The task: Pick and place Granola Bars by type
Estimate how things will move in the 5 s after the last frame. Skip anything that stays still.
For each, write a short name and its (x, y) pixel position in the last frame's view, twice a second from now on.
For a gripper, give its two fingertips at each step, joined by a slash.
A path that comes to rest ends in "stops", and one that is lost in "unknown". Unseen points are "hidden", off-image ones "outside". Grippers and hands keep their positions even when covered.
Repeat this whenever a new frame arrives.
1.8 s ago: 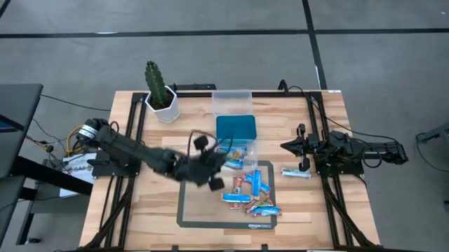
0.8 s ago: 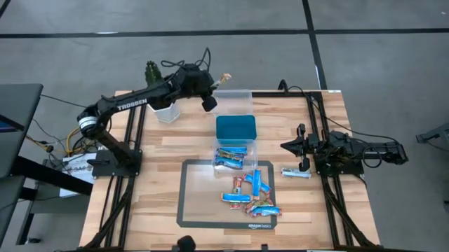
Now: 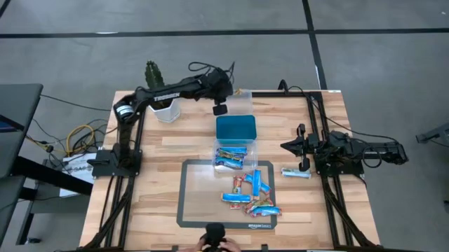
gold and blue granola bar: (232, 93) (228, 106) stops
blue granola bar: (236, 198) (236, 198) (236, 198) (236, 198) (236, 198) (236, 198) (236, 198) (237, 199) (237, 199) (237, 179) (238, 146)
robot's left gripper: (226, 93)/(226, 95) (224, 91)/(225, 97) (228, 108)/(228, 116) (229, 156)/(227, 164) (222, 183)/(218, 191) (233, 185)/(231, 193) (232, 194)/(229, 202) (234, 195)/(231, 202) (233, 198)/(232, 199) (233, 193)/(233, 195) (231, 165)/(231, 167)

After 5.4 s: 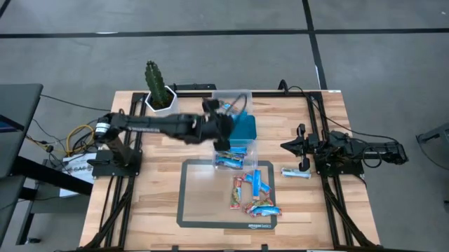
blue granola bar: (238, 119) (229, 87) (236, 86) (235, 99) (236, 104) stops
robot's left gripper: (228, 119)/(229, 121) (221, 89)/(222, 91) (230, 87)/(231, 89) (232, 95)/(233, 96) (230, 96)/(231, 102) (235, 118)/(235, 125) (228, 173)/(224, 180) (212, 184)/(208, 191) (226, 187)/(224, 194) (227, 181)/(230, 185) (234, 190)/(237, 193)

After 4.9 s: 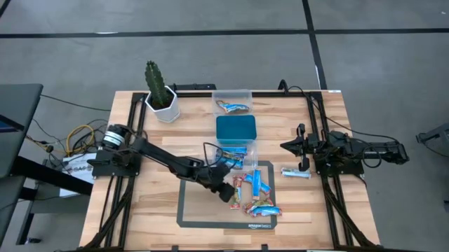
robot's left gripper: (231, 190)/(235, 194) (232, 182)/(237, 186) (231, 186)/(236, 190) (229, 182)/(232, 185) (209, 171)/(209, 175) (192, 169)/(190, 174) (186, 164)/(184, 170) (178, 155)/(177, 162) stops

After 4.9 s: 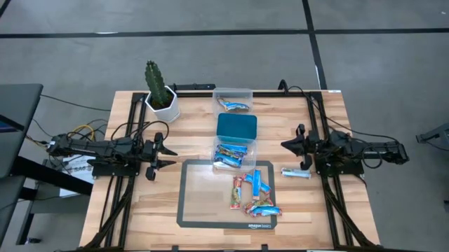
silver and light blue granola bar: (296, 173) (296, 173) (296, 173) (296, 173) (296, 173) (296, 173) (296, 173) (296, 173) (291, 169) (286, 165) hidden
robot's right gripper: (281, 144)/(281, 144) (281, 137)/(281, 137) (269, 145)/(269, 144) (287, 156)/(288, 151) (295, 173)/(296, 165) (291, 176)/(294, 168) (289, 177)/(291, 168) (291, 177)/(292, 169) (289, 175)/(289, 173) (272, 155)/(273, 153) (270, 116)/(272, 115)

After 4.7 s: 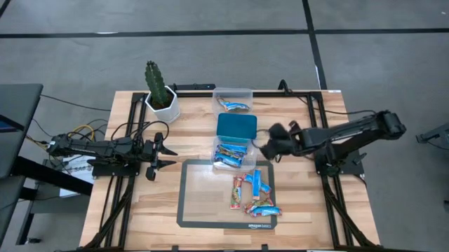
silver and light blue granola bar: hidden (271, 120) (259, 120) (241, 118) (238, 110) (236, 101) (234, 98) (231, 103) (229, 107) stops
robot's right gripper: (269, 135)/(271, 133) (267, 114)/(269, 113) (263, 114)/(264, 113) (241, 118)/(242, 116) (244, 102)/(245, 101) (240, 95)/(241, 93) (230, 101)/(230, 99) (229, 100)/(229, 96) (237, 113)/(240, 103) (266, 135)/(274, 129) (269, 141)/(279, 136)

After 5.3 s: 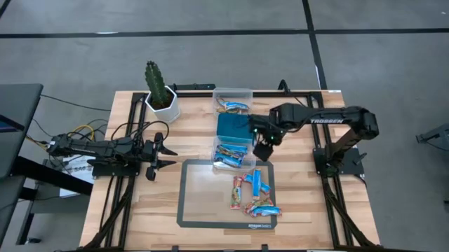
blue granola bar: (256, 184) (256, 184) (256, 184) (256, 184) (256, 184) (256, 184) (256, 184) (249, 187) (227, 182) (196, 162) (199, 94)
robot's right gripper: (264, 152)/(270, 144) (269, 165)/(264, 154) (267, 178)/(257, 172) (266, 185)/(256, 181) (262, 190)/(252, 187) (261, 191)/(251, 188) (259, 190)/(253, 189) (255, 188)/(254, 187) (228, 195)/(228, 193) (192, 161)/(192, 159) (199, 94)/(200, 93)

